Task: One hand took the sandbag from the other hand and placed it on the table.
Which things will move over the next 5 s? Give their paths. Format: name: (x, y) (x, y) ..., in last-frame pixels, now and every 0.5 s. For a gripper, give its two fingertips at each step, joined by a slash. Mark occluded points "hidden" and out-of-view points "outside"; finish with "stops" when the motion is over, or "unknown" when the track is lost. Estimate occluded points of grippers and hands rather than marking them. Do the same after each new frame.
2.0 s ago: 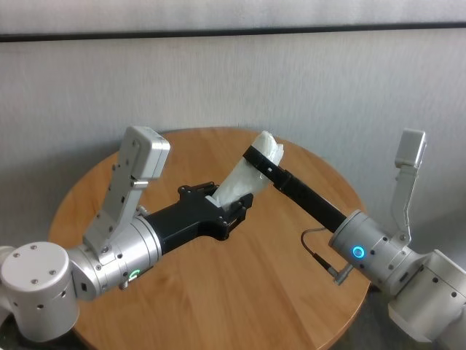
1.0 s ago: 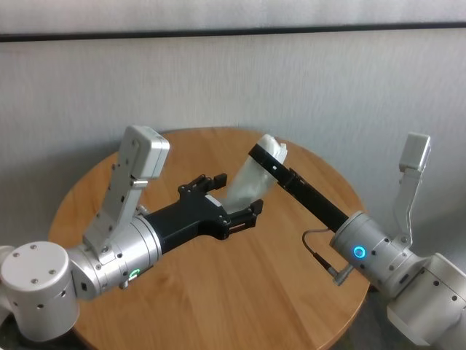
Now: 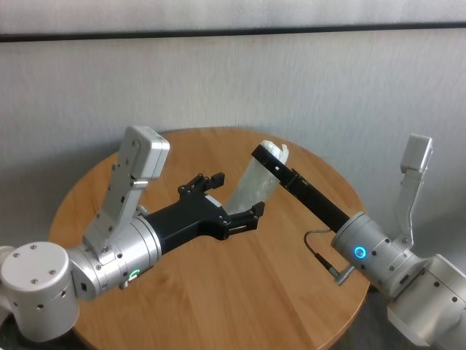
white wrapped sandbag: (255, 179) (255, 179) (257, 180) (264, 181) (279, 182) (293, 183) (304, 186) (313, 189) (324, 195) (333, 203) (334, 208)
robot's right gripper: (260, 143)/(270, 152) (260, 143)/(270, 153) (262, 143)/(272, 153) (270, 143)/(281, 153) (284, 143)/(296, 153) (299, 144)/(312, 154) (309, 146)/(323, 157) (316, 154)/(332, 164) (325, 164)/(342, 173) (331, 172)/(350, 181) (327, 181)/(346, 188)

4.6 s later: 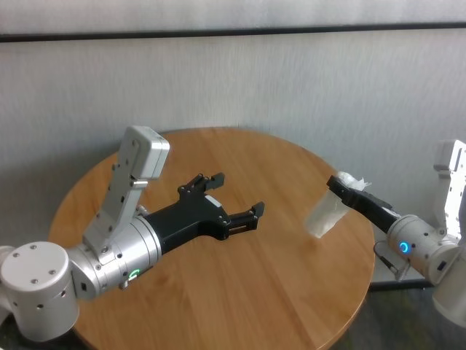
white wrapped sandbag: (334, 204) (333, 209) (333, 214) (332, 218) (333, 219) (333, 219) (335, 216) (353, 216) (347, 221) (336, 215) (335, 216)
robot's left gripper: (226, 165)/(264, 193) (226, 165)/(264, 193) (226, 165)/(264, 193) (226, 165)/(264, 193) (226, 165)/(264, 193) (226, 165)/(264, 193) (226, 165)/(264, 193) (226, 165)/(264, 193) (226, 165)/(264, 193) (226, 164)/(264, 192) (218, 160)/(257, 185)
robot's right gripper: (332, 174)/(350, 182) (326, 182)/(344, 189) (322, 184)/(343, 191) (320, 182)/(347, 192) (319, 181)/(348, 192) (318, 180)/(348, 190) (313, 161)/(344, 168) (302, 138)/(334, 141) (296, 133)/(329, 135) (293, 134)/(326, 136) (271, 140)/(305, 137)

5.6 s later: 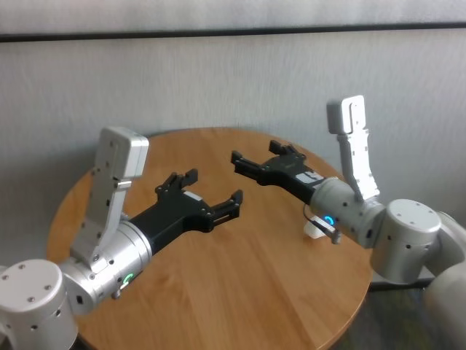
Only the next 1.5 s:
robot's left gripper: (195, 161)/(238, 181) (181, 169)/(225, 186) stops
robot's right gripper: (232, 149)/(266, 140) (214, 151)/(249, 140) stops

